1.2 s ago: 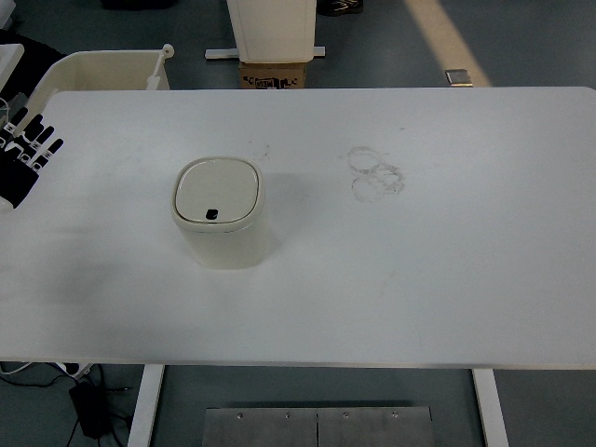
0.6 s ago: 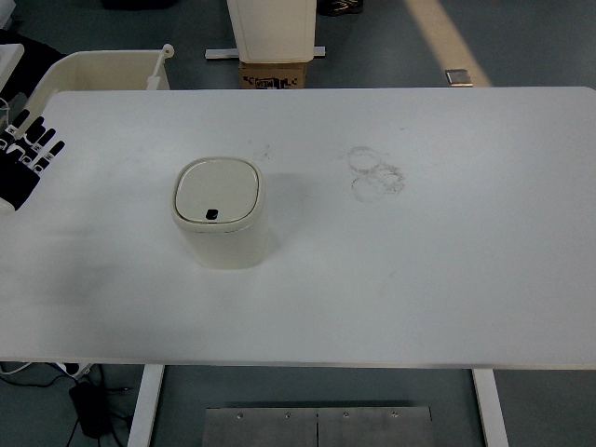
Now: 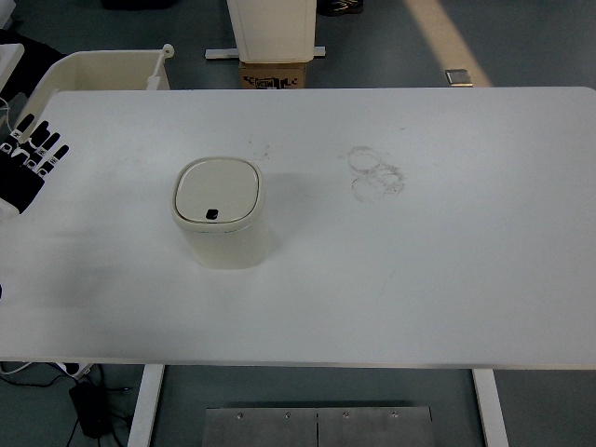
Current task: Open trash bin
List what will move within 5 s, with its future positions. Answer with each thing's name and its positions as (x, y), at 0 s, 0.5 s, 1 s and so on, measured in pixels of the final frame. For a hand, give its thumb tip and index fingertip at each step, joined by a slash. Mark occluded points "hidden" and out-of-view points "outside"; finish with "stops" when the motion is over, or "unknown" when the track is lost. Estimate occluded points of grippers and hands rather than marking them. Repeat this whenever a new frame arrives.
cream trash bin lid: (217, 190) (217, 190) (217, 190) (217, 190) (217, 190) (217, 190) (217, 190) (217, 190) (217, 189) (216, 177) (214, 139)
black and white robot hand: (48, 131)/(33, 115) (41, 128)/(25, 111) (26, 111)/(11, 94) outside (114, 60)/(119, 9) (151, 139)/(180, 70) (187, 212)/(233, 132) (201, 241)/(249, 166) (200, 248)/(247, 174) (197, 224)/(241, 149) (181, 133)/(216, 55)

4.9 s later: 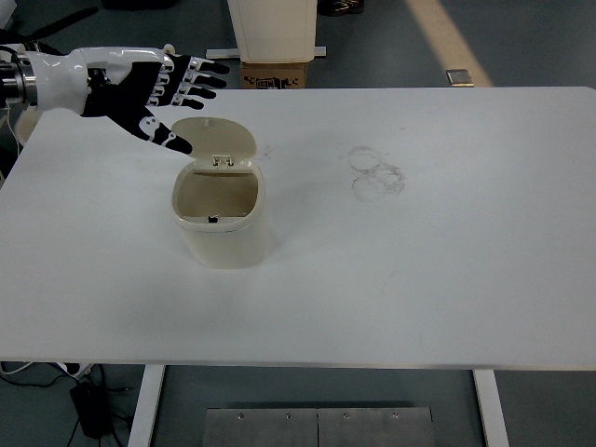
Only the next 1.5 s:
black and white robot hand: (191, 151)/(229, 70) (147, 68)/(170, 4) outside outside

